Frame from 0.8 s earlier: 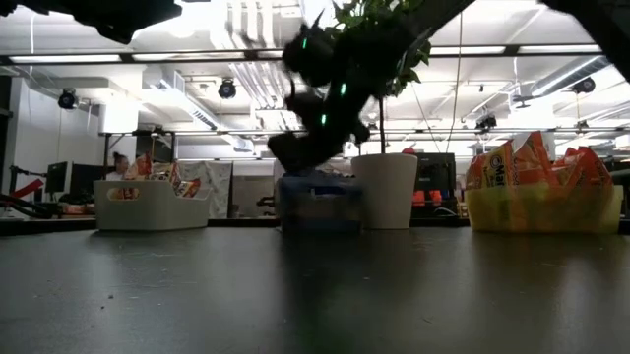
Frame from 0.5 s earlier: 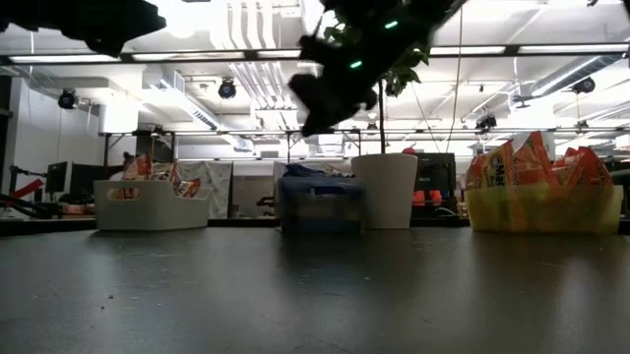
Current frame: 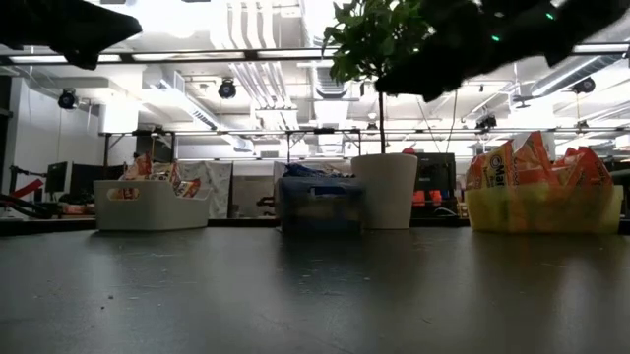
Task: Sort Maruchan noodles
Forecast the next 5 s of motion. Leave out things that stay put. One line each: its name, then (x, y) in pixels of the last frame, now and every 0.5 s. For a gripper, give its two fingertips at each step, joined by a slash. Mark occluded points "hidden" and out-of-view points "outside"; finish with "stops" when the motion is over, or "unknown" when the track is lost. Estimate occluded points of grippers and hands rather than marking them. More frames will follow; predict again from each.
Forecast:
left gripper: (141, 30)/(139, 25) (143, 45)/(142, 41) (145, 55)/(144, 51) (146, 64)/(145, 60) stops
right gripper: (376, 88)/(378, 84) (433, 80)/(435, 75) (459, 70)/(461, 65) (484, 60)/(486, 56) (488, 67)/(490, 63) stops

